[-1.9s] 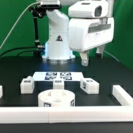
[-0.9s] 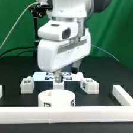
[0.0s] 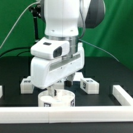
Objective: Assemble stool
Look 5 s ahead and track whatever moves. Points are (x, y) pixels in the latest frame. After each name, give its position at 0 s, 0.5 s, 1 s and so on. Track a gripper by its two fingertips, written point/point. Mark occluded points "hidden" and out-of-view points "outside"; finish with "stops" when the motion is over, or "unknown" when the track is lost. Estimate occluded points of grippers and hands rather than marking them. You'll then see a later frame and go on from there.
white round stool seat: (57, 100) (56, 98) (56, 98) (70, 99) (86, 99) (96, 101) (104, 102) (105, 102) (104, 102) stops
gripper: (54, 95)/(67, 87) (57, 93)/(64, 89) (57, 93)/(64, 89) (71, 94)/(77, 90) (89, 94)/(94, 89) (94, 95)/(97, 91) (105, 96)/(108, 92) (105, 97)/(110, 92) (104, 99)/(111, 90) (103, 97)/(111, 88) (94, 83)/(111, 77)

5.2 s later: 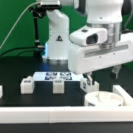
white stool leg: (89, 85) (89, 85) (89, 85) (89, 85) (89, 85) (91, 85) (92, 85) (93, 72) (99, 61) (106, 57) (108, 66)
gripper: (94, 84)/(112, 79) (88, 84)/(108, 80) (88, 82)/(107, 79) (86, 83)/(105, 79) (86, 84)/(104, 80) (89, 85)/(102, 82) (91, 84)/(100, 82) (91, 69)/(100, 67) (95, 65)/(105, 62) (102, 50)/(112, 48) (103, 57)/(113, 56)

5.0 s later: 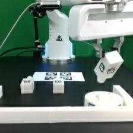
white stool leg: (108, 66) (104, 70) (109, 77) (115, 83) (118, 87) (118, 89) stops
gripper: (103, 57)/(113, 56) (97, 58)/(107, 58) (112, 61)/(120, 62) (113, 71)/(121, 72) (112, 77)/(120, 77) (112, 77)/(120, 77) (108, 77)/(124, 77) (114, 72)/(130, 72) (115, 70)/(132, 66) (112, 73)/(128, 68) (119, 78)/(119, 72)

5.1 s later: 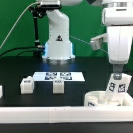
white round stool seat: (103, 101) (104, 101) (105, 101) (105, 100) (104, 99) (103, 98) (102, 98) (103, 98) (105, 100) (106, 101) (106, 101)
white stool leg: (118, 89) (119, 88) (121, 88) (122, 87) (120, 87) (117, 87) (115, 87) (115, 88) (116, 89) (118, 89) (118, 89)
gripper: (118, 78)/(118, 72) (124, 85)/(111, 78) (124, 86)/(116, 82) (129, 84)/(123, 81) (117, 83)/(118, 79) (115, 84)/(119, 81) (111, 85)/(121, 83) (108, 84)/(121, 84) (108, 85)/(122, 87) (114, 85)/(126, 87) (119, 84)/(123, 88)

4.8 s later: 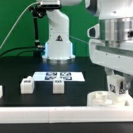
white round stool seat: (106, 102) (105, 101) (104, 101) (104, 101) stops
white stool leg: (117, 89) (118, 89) (115, 89) (114, 89) (114, 89) (114, 89) (114, 89) (114, 89) (114, 89) (115, 89) (115, 89)
gripper: (115, 84)/(124, 88) (120, 84)/(122, 87) (121, 84)/(122, 88) (113, 75)/(128, 79) (110, 75)/(132, 76) (109, 68)/outside (109, 71)/(132, 66) (111, 80)/(122, 73) (109, 86)/(117, 79) (110, 89)/(116, 84) (108, 88)/(117, 85)

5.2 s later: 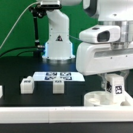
white round stool seat: (103, 101) (103, 101) (105, 100) (105, 100) (105, 100) (105, 99) (104, 98) (103, 100) stops
gripper: (108, 88)/(119, 86) (110, 86)/(123, 86) (111, 85)/(123, 86) (118, 84)/(123, 87) (121, 85)/(121, 88) (124, 85)/(119, 88) (126, 86)/(119, 90) (127, 85)/(118, 91) (128, 68)/(122, 72) (123, 68)/(120, 71) (102, 69)/(113, 66)

